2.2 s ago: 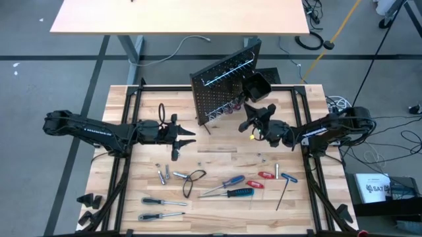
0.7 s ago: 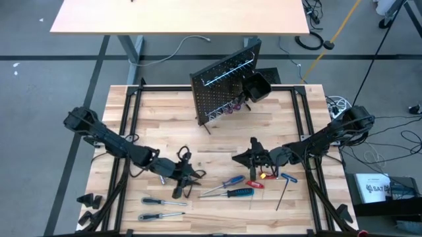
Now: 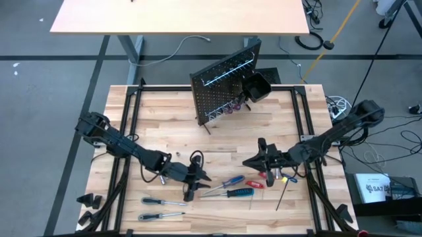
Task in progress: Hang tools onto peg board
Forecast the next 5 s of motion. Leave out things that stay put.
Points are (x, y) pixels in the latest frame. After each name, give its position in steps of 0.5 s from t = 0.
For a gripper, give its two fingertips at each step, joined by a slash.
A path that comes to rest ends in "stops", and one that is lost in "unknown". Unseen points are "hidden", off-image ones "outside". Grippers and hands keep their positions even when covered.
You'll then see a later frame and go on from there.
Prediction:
grey-handled screwdriver: (161, 202) (161, 202) (161, 202) (161, 202) (161, 202) (161, 202) (161, 200) (163, 196) (172, 185) (194, 166) (208, 157)
robot's left gripper: (211, 181)/(210, 187) (200, 191)/(199, 196) (172, 200)/(170, 206) (156, 199)/(155, 205) (156, 197)/(155, 203) (156, 194)/(155, 203) (157, 195)/(155, 200) (158, 190)/(157, 194) (173, 181)/(172, 185) (191, 164)/(191, 168) (205, 164)/(207, 165)
robot's right gripper: (243, 163)/(243, 163) (246, 167)/(246, 167) (243, 157)/(243, 157) (239, 157)/(239, 157) (239, 158)/(239, 158) (239, 158)/(239, 158) (239, 158)/(239, 158) (238, 157)/(238, 157) (237, 156)/(237, 156) (230, 164)/(230, 160) (231, 172)/(230, 166)

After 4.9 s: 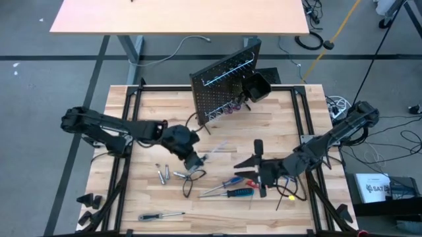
grey-handled screwdriver: (207, 157) (212, 159) (212, 160) (213, 160) (213, 161) (223, 154) (232, 147) (227, 141) (223, 130) (226, 122) (222, 120)
robot's left gripper: (201, 162)/(203, 164) (208, 165)/(210, 166) (208, 167)/(209, 168) (210, 166)/(212, 167) (210, 162)/(212, 166) (198, 145)/(199, 152) (182, 144)/(183, 153) (177, 137)/(178, 144) (180, 116)/(183, 123) (188, 108)/(191, 114) (192, 121)/(194, 128)
robot's right gripper: (235, 173)/(234, 168) (216, 169)/(215, 164) (214, 166)/(213, 162) (212, 163)/(210, 158) (212, 161)/(211, 159) (226, 161)/(225, 158) (236, 155)/(237, 151) (221, 142)/(222, 138) (220, 133)/(222, 130) (227, 124)/(228, 122) (224, 129)/(226, 126)

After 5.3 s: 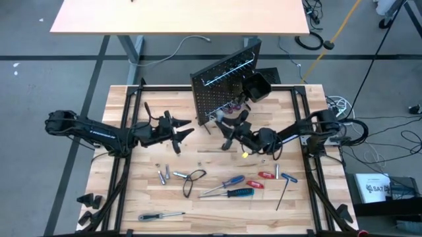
grey-handled screwdriver: (220, 118) (214, 111) (214, 109) (214, 106) (213, 106) (214, 106) (216, 109) (220, 113) stops
robot's left gripper: (192, 122)/(194, 129) (192, 122)/(194, 130) (192, 123)/(194, 130) (192, 123)/(194, 130) (192, 123)/(194, 130) (192, 123)/(194, 131) (192, 123)/(194, 131) (192, 123)/(194, 131) (192, 123)/(194, 131) (192, 125)/(194, 132) (193, 154)/(192, 163)
robot's right gripper: (216, 119)/(218, 117) (212, 112)/(214, 110) (212, 107)/(215, 105) (212, 105)/(215, 102) (212, 106)/(215, 103) (213, 107)/(215, 105) (211, 108)/(216, 105) (210, 114)/(220, 106) (212, 121)/(222, 114) (206, 148)/(214, 137) (205, 168)/(210, 154)

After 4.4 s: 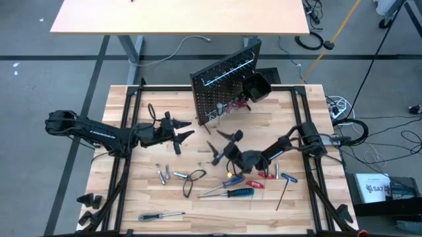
grey-handled screwdriver: (158, 216) (158, 216) (158, 216) (158, 216) (158, 216) (158, 214) (159, 205) (164, 207) (184, 196) (197, 188) (205, 185)
robot's left gripper: (192, 124)/(194, 131) (194, 145)/(194, 153) (171, 181)/(169, 190) (157, 209)/(155, 218) (152, 213)/(151, 222) (153, 209)/(152, 217) (155, 203)/(154, 209) (158, 202)/(157, 208) (180, 192)/(177, 198) (193, 176)/(190, 181) (201, 174)/(198, 178)
robot's right gripper: (207, 141)/(216, 131) (204, 166)/(210, 153) (207, 168)/(211, 154) (204, 175)/(208, 161) (197, 182)/(200, 167) (199, 182)/(202, 167) (199, 181)/(202, 167) (195, 186)/(196, 177) (196, 188)/(196, 181) stops

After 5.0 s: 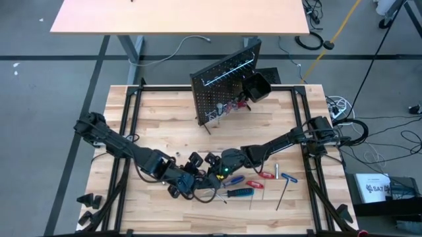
grey-handled screwdriver: (205, 185) (205, 184) (204, 181) (203, 177) (202, 169) (207, 156) (220, 149) (215, 132) (207, 116) (206, 113) (205, 113)
robot's left gripper: (201, 174)/(198, 178) (201, 174)/(197, 178) (198, 170)/(193, 178) (188, 161)/(185, 170) (182, 153)/(181, 163) (170, 138)/(171, 148) (169, 143)/(170, 152) (173, 140)/(175, 148) stops
robot's right gripper: (196, 187)/(198, 183) (197, 186)/(197, 184) (196, 184)/(196, 182) (195, 180)/(195, 177) (196, 175)/(196, 172) (207, 158)/(208, 155) (217, 152)/(218, 148) (207, 129)/(209, 127) (202, 117)/(204, 114) stops

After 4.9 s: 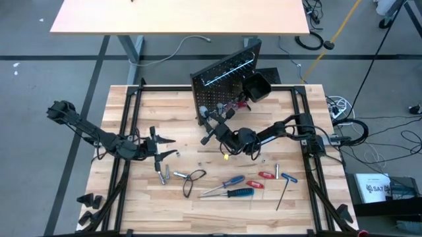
grey-handled screwdriver: (205, 114) (207, 110) (208, 106) (207, 106) (206, 108) (206, 109) (206, 110) (212, 118) stops
robot's right gripper: (201, 114)/(203, 111) (203, 111)/(205, 108) (203, 107)/(205, 105) (203, 107)/(205, 104) (203, 109)/(205, 106) (204, 108)/(207, 105) (203, 111)/(206, 109) (202, 117)/(210, 109) (205, 122)/(213, 114) (208, 125)/(217, 118) (210, 131)/(218, 124)

